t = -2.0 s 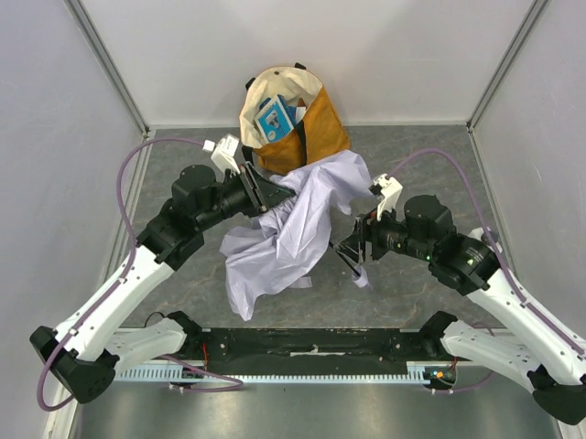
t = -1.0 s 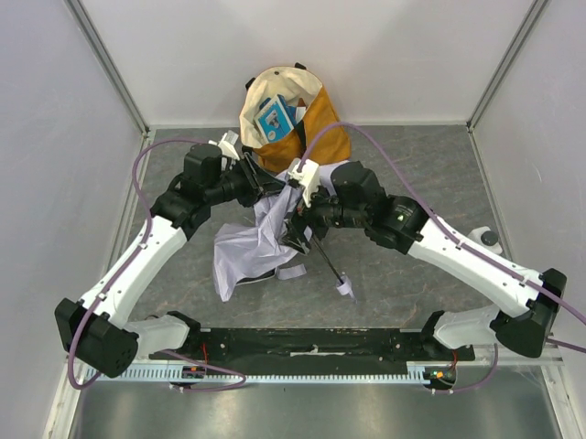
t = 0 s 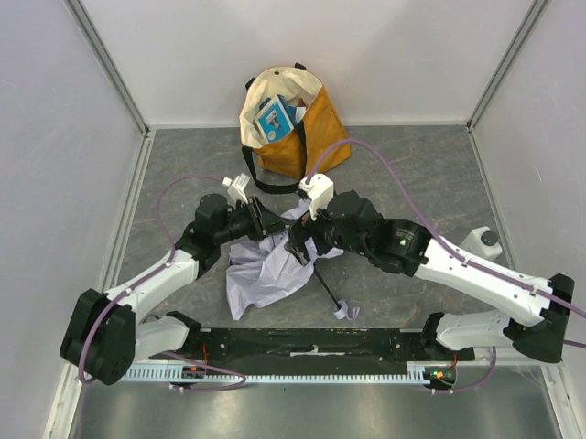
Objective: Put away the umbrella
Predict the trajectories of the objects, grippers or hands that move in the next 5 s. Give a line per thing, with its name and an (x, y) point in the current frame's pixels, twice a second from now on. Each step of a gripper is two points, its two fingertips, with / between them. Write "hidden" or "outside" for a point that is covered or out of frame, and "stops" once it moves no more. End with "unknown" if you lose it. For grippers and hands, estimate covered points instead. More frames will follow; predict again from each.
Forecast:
lavender folding umbrella: (283, 258) (291, 265) (295, 267) (294, 267) (293, 266) (291, 266) (289, 262) (289, 258) (337, 227) (402, 185) (388, 186)
robot's left gripper: (289, 225)/(292, 223) (287, 236)/(290, 233) (287, 241)/(290, 237) (284, 240)/(287, 235) (284, 240)/(287, 235) (288, 238)/(290, 234) (293, 227)/(295, 224) (296, 225)/(297, 223) (295, 205)/(302, 202) (238, 182)/(256, 187) (226, 219)/(243, 225)
robot's right gripper: (286, 244)/(311, 221) (280, 265)/(303, 245) (272, 272)/(298, 250) (268, 277)/(292, 256) (274, 270)/(298, 246) (295, 254)/(317, 235) (285, 256)/(303, 239) (291, 247)/(296, 242) (303, 229)/(306, 227) (376, 174)/(383, 172) (378, 172)/(381, 169)

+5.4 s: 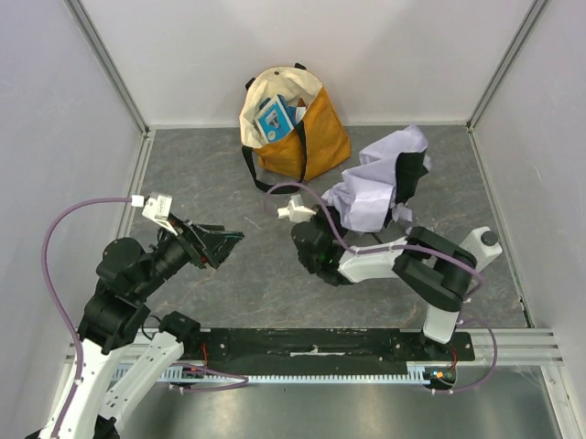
lavender folding umbrella: (379, 187) (357, 216) (335, 237) (323, 248) (323, 253) (323, 253) (322, 253) (322, 253) (321, 251) (319, 247) (317, 246)
robot's left gripper: (225, 226)/(242, 231) (219, 233)/(237, 237) (225, 244)/(243, 245) (255, 273)/(270, 266) (271, 277)/(285, 264) (277, 272)/(287, 260) (278, 270)/(287, 259) (283, 267)/(287, 260) stops
robot's right gripper: (353, 204)/(355, 201) (317, 245)/(320, 241) (311, 261)/(314, 257) (294, 272)/(296, 269) (292, 280)/(294, 277) (292, 278)/(294, 276) (291, 277)/(293, 274) (288, 276)/(290, 274) (288, 276)/(292, 273) (301, 262)/(322, 251) (344, 252)/(365, 251)

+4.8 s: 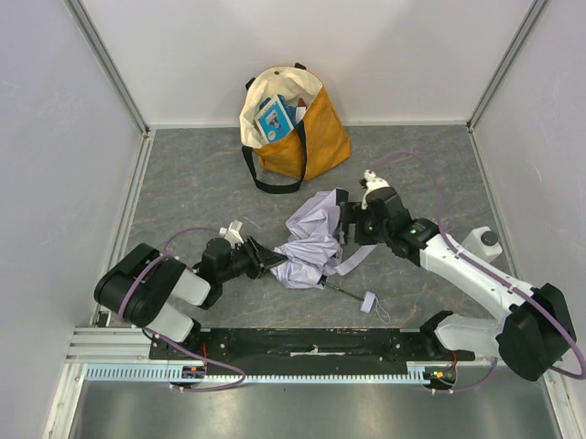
robot's left gripper: (283, 262)/(287, 258) (285, 265)/(289, 260) (286, 268)/(290, 264) (287, 269)/(291, 265) (286, 270)/(291, 265) (283, 273)/(288, 268) (283, 274)/(287, 270) (283, 270)/(287, 267) (285, 263)/(287, 261) (287, 267)/(287, 265) (288, 261)/(288, 260)
robot's right gripper: (334, 235)/(360, 233) (335, 271)/(357, 268) (355, 249)/(355, 249) (336, 246)/(357, 242) (309, 263)/(329, 245) (358, 229)/(386, 232) (340, 256)/(355, 267) (346, 266)/(347, 267) (348, 265)/(348, 265) (349, 247)/(349, 247) (339, 238)/(339, 238)

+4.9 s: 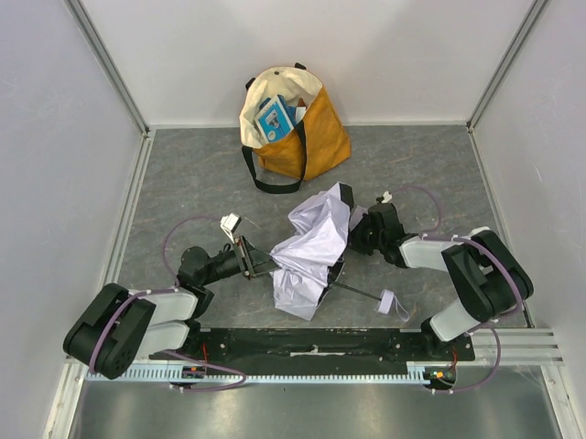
lavender folding umbrella: (317, 252) (321, 256) (321, 266) (320, 267) (320, 267) (320, 260) (320, 257) (320, 256) (319, 257) (318, 258) (313, 258)
robot's left gripper: (286, 263)/(286, 262) (293, 269)/(294, 267) (292, 285)/(294, 281) (292, 288)/(294, 284) (292, 288)/(294, 283) (298, 263)/(300, 259) (295, 271)/(298, 267) stops
robot's right gripper: (342, 240)/(342, 240) (345, 221)/(345, 221) (351, 218)/(351, 218) (370, 199)/(387, 204) (302, 232)/(319, 218) (299, 276)/(311, 260) (303, 272)/(315, 257) (297, 277)/(306, 264) (303, 277)/(318, 259) (300, 277)/(313, 258) (296, 279)/(305, 262)

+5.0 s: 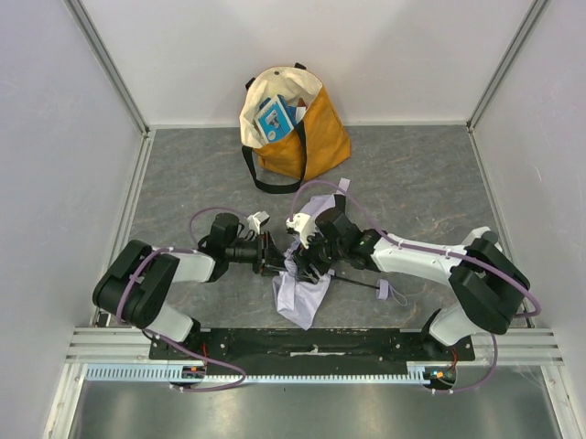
lavender folding umbrella: (313, 258) (310, 262) (307, 265) (352, 223) (399, 175) (396, 174) (379, 190) (361, 205) (366, 184) (352, 208) (333, 225)
robot's left gripper: (294, 271)/(297, 268) (293, 272)/(295, 269) (287, 256)/(295, 254) (249, 216)/(266, 219) (240, 235)/(254, 238) (287, 265)/(292, 264) (326, 244)/(327, 243) (338, 229)/(339, 228) (350, 206)/(351, 206) (332, 237)/(333, 237) (310, 248)/(312, 247)
robot's right gripper: (296, 279)/(305, 262) (295, 278)/(296, 275) (295, 263)/(298, 258) (345, 218)/(351, 214) (380, 166)/(383, 161) (347, 192)/(352, 187) (340, 206)/(345, 200) (335, 213)/(340, 207) (334, 202)/(338, 196) (324, 231)/(327, 225) (306, 248)/(309, 241)

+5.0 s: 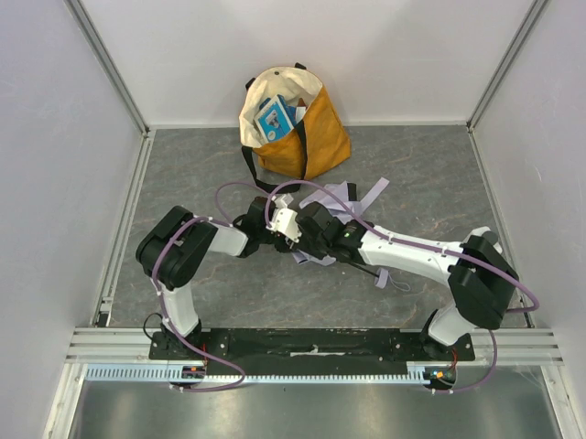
lavender folding umbrella: (332, 225) (341, 222) (348, 211) (354, 194) (350, 204) (340, 218) (326, 230) (311, 238) (304, 244) stops
robot's left gripper: (311, 248)/(313, 248) (309, 240)/(314, 239) (306, 225)/(310, 225) (309, 225)/(310, 225) (325, 218)/(326, 218) (317, 229)/(318, 229) (296, 218)/(298, 217) (251, 211)/(257, 205) (244, 233)/(252, 224) (255, 283)/(265, 262) (258, 271)/(266, 250)
robot's right gripper: (307, 248)/(310, 241) (327, 228)/(332, 222) (339, 210)/(344, 204) (341, 200)/(346, 193) (327, 224)/(330, 217) (318, 254)/(321, 247) (301, 266)/(303, 259) (287, 265)/(290, 260) (277, 265)/(280, 261) stops

